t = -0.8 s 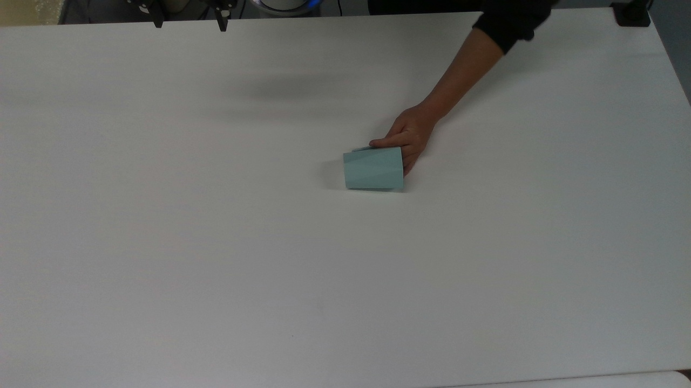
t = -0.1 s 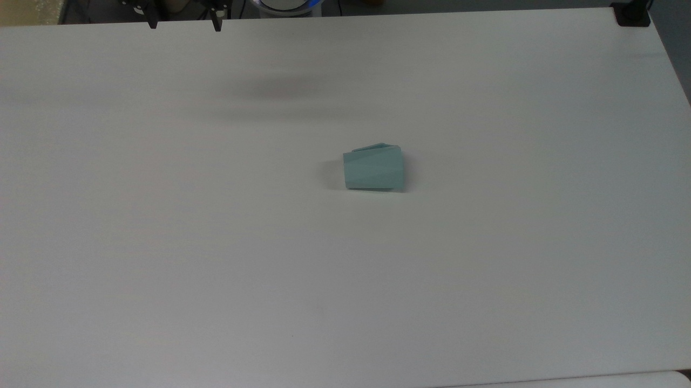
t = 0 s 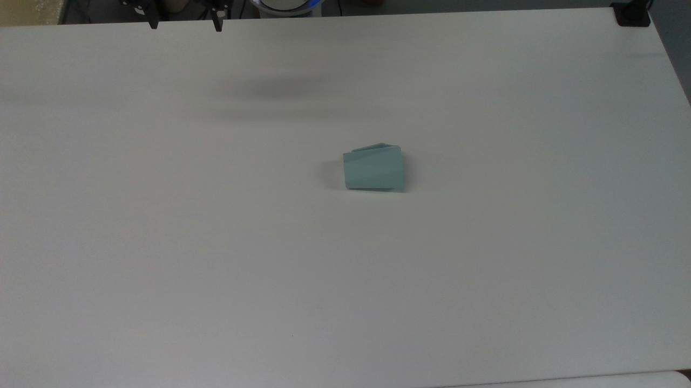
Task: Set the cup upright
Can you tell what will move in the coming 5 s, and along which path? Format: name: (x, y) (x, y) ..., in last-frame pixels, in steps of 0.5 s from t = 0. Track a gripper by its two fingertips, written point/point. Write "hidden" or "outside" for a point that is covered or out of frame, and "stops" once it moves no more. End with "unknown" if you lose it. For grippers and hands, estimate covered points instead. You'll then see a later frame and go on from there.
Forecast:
black robot gripper: (154, 28)/(219, 31) (250, 56)/(312, 67) (337, 81)/(391, 100) (385, 95)/(425, 120) (390, 113)/(418, 139) (386, 126)/(409, 151) (388, 128)/(410, 153) (380, 138)/(399, 162) (367, 150)/(384, 172) (366, 162)/(374, 171) (365, 163)/(372, 171)

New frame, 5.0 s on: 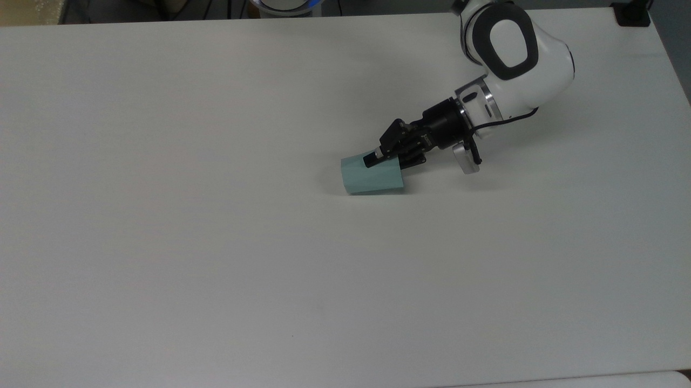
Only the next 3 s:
teal faceted cup: (373, 172) (342, 139) (289, 114) (253, 109) (252, 121) stops
black robot gripper: (365, 163)/(373, 171) (320, 132)/(329, 137) (272, 115)/(281, 118) (242, 116)/(251, 117) (240, 127)/(250, 128) (229, 126)/(257, 132) (200, 94)/(249, 107)

